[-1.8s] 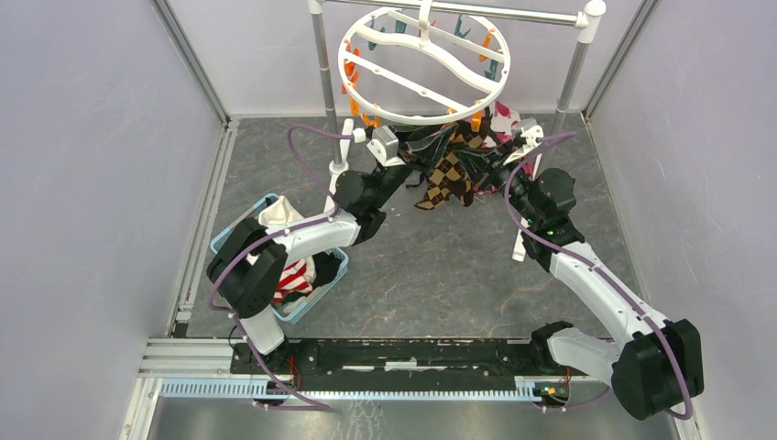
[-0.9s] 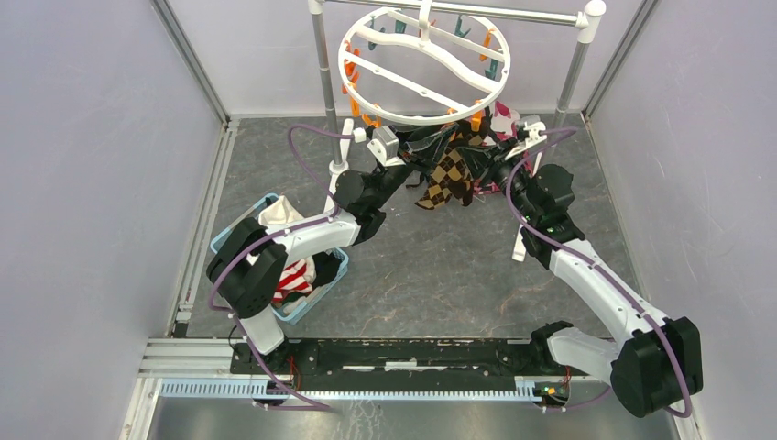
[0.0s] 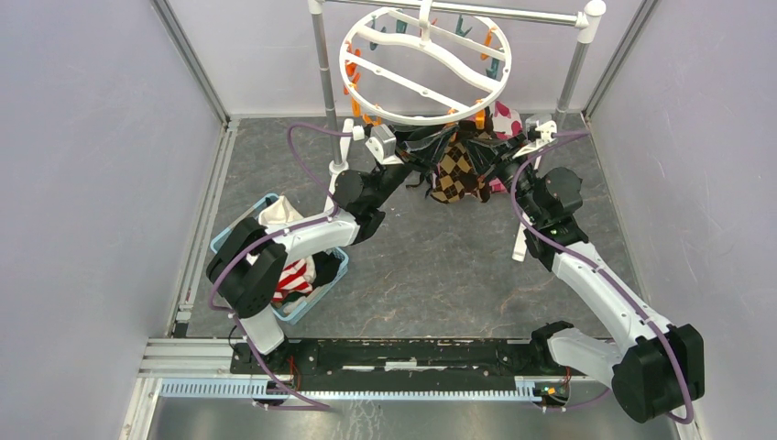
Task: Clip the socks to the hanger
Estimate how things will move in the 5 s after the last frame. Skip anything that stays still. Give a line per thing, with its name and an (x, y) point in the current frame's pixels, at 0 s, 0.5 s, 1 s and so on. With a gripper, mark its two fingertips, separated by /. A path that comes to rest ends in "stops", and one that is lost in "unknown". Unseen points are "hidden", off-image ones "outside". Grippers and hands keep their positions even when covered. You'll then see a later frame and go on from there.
brown argyle sock: (454, 168) (452, 169) (465, 165) (479, 152) (477, 143) (479, 146) (469, 150) (465, 157) (456, 160) (449, 164) (443, 168)
robot's left gripper: (451, 118)/(456, 123) (437, 115)/(461, 139) (417, 152)/(436, 180) (386, 220)/(404, 245) (361, 231)/(383, 250) (355, 212)/(381, 225) (320, 203)/(343, 200) (289, 220)/(308, 219) (283, 273)/(304, 270) (289, 271)/(289, 271) (275, 268)/(294, 266)
robot's right gripper: (465, 137)/(465, 137) (468, 138)/(468, 138) (484, 139)/(484, 139) (503, 134)/(511, 133) (483, 155)/(506, 148) (463, 216)/(488, 198) (459, 242)/(482, 222) stops

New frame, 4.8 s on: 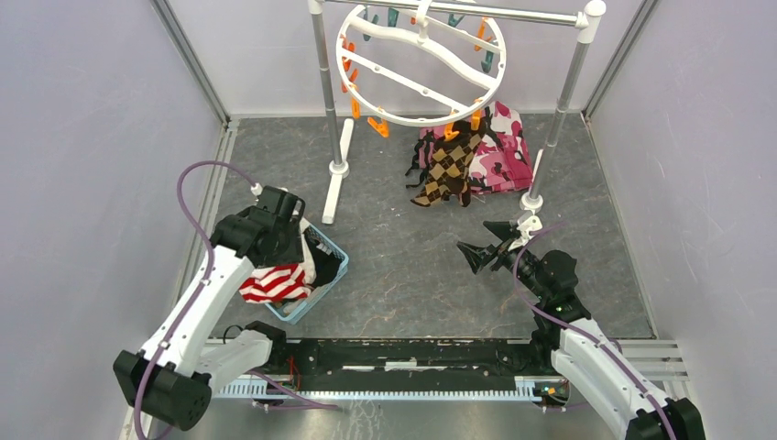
red and white striped sock: (282, 277) (282, 276) (288, 259) (344, 237) (402, 263) (418, 263) (417, 265) (410, 262) (417, 271) stops
robot's left gripper: (277, 262)/(296, 259) (284, 269)/(285, 269) (277, 234)/(277, 234) (317, 205)/(317, 205) (398, 240)/(398, 240) (417, 239)/(417, 239) (415, 241)/(415, 241) (394, 231)/(406, 247) (392, 239)/(403, 275) (420, 246)/(425, 272) (419, 252)/(419, 252)
robot's right gripper: (458, 242)/(482, 222) (459, 241)/(483, 221) (458, 243)/(482, 222) (440, 264)/(456, 234) (427, 263)/(441, 228) (420, 265)/(429, 238) (426, 251)/(426, 250) (431, 243)/(431, 243) (436, 245)/(436, 245) (433, 248)/(433, 248) (430, 252)/(434, 243)

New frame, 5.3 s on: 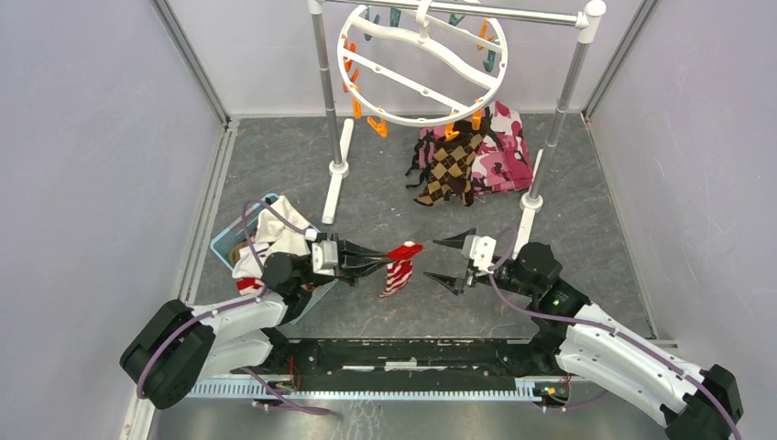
red and white striped sock: (399, 267) (401, 283) (403, 282) (403, 278) (410, 260) (416, 248) (420, 246) (423, 242) stops
robot's left gripper: (398, 256)/(398, 256) (400, 269)/(400, 269) (402, 266)/(402, 266) (402, 262)/(402, 262) (399, 237)/(400, 240) (393, 214)/(398, 231) (373, 182)/(386, 193) (374, 168)/(395, 169) (372, 155)/(395, 150) (374, 140)/(395, 136) (375, 134)/(395, 129)
robot's right gripper: (424, 272)/(432, 242) (417, 274)/(420, 250) (414, 273)/(416, 259) (415, 265)/(415, 265) (419, 255)/(419, 255) (427, 243)/(427, 243) (432, 235)/(432, 235) stops

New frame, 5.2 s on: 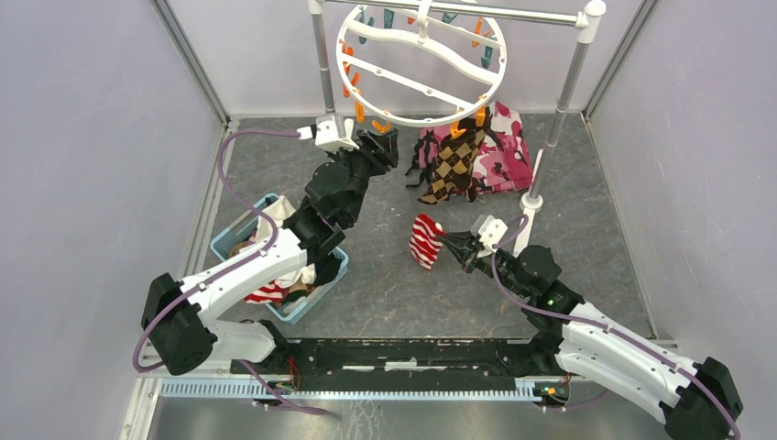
red and white striped sock: (426, 241) (427, 241) (429, 241) (429, 241) (411, 209) (402, 181) (397, 175) (397, 172) (399, 168) (392, 167) (389, 169)
robot's left gripper: (375, 134)/(395, 129) (376, 129)/(396, 123) (379, 121)/(390, 118) stops
robot's right gripper: (437, 233)/(437, 233) (439, 232)/(439, 232) (440, 232)/(440, 232) (440, 232)/(440, 232) (420, 193)/(420, 193) (411, 166)/(411, 166) (406, 159)/(406, 159) (404, 155)/(404, 155) (407, 151)/(407, 151) (400, 148)/(400, 148) (397, 149)/(397, 149)

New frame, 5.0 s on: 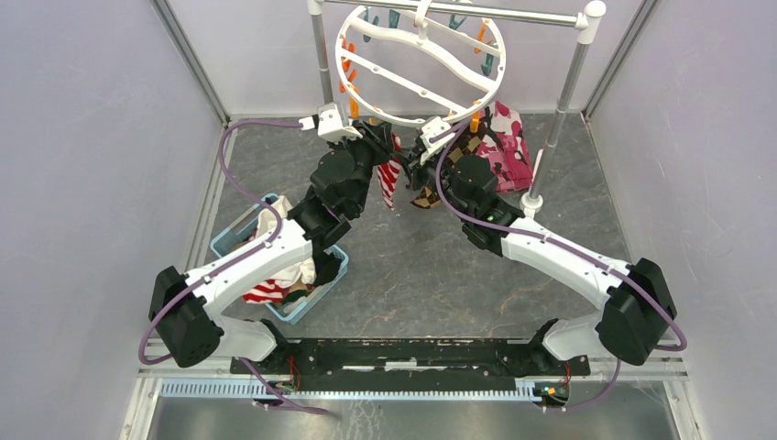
brown argyle sock: (443, 167) (444, 166) (445, 166) (446, 165) (446, 165) (447, 165) (451, 164) (458, 159) (474, 143) (477, 109) (452, 104)
red and white striped sock: (388, 169) (388, 169) (387, 170) (386, 172) (385, 182) (386, 177) (391, 162) (409, 162) (433, 162) (474, 153) (472, 153)
robot's left gripper: (379, 122)/(388, 120) (380, 123)/(388, 120) (381, 123)/(389, 120) (381, 124)/(389, 122) (382, 125)/(391, 122) (377, 126)/(392, 122) (361, 129)/(388, 121) (360, 164)/(389, 174) (341, 204)/(369, 220) (338, 213)/(366, 227) (336, 215)/(365, 229)
robot's right gripper: (397, 149)/(397, 149) (396, 146)/(396, 146) (392, 147)/(392, 147) (392, 146)/(392, 146) (392, 141)/(392, 141) (394, 139)/(394, 139) (397, 138)/(397, 138) (419, 139)/(419, 139) (447, 139)/(447, 139) (493, 128)/(493, 128) (494, 129)/(495, 129)

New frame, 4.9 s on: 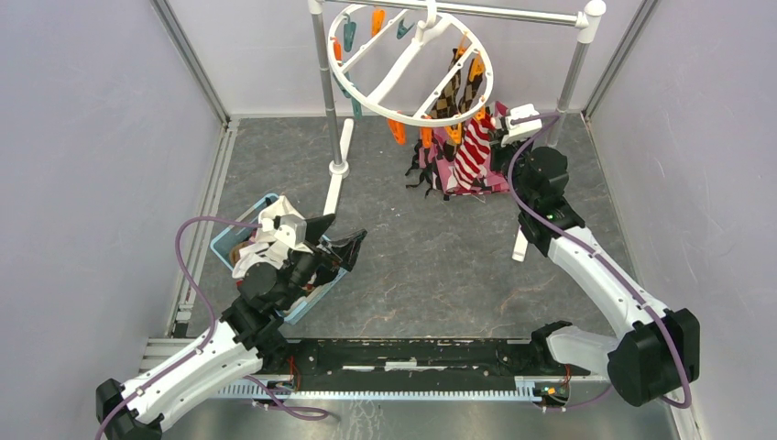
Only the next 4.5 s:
brown argyle sock: (452, 103) (457, 106) (463, 108) (468, 111) (470, 115) (473, 118) (476, 121) (478, 125) (478, 129) (477, 132)
red and white striped sock: (472, 153) (471, 155) (470, 158) (467, 157) (464, 159) (460, 160) (457, 161) (453, 162) stops
robot's left gripper: (336, 215)/(365, 229) (337, 215)/(365, 229) (329, 216)/(360, 227) (330, 224)/(359, 227) (309, 233)/(316, 229) (292, 266)/(292, 266) (281, 284)/(281, 284) (266, 290)/(277, 282) (274, 287)/(274, 287) (271, 263)/(273, 262)
robot's right gripper: (493, 129)/(494, 129) (491, 130)/(497, 128) (488, 150)/(521, 141) (481, 199)/(514, 186) (474, 221)/(503, 208) stops

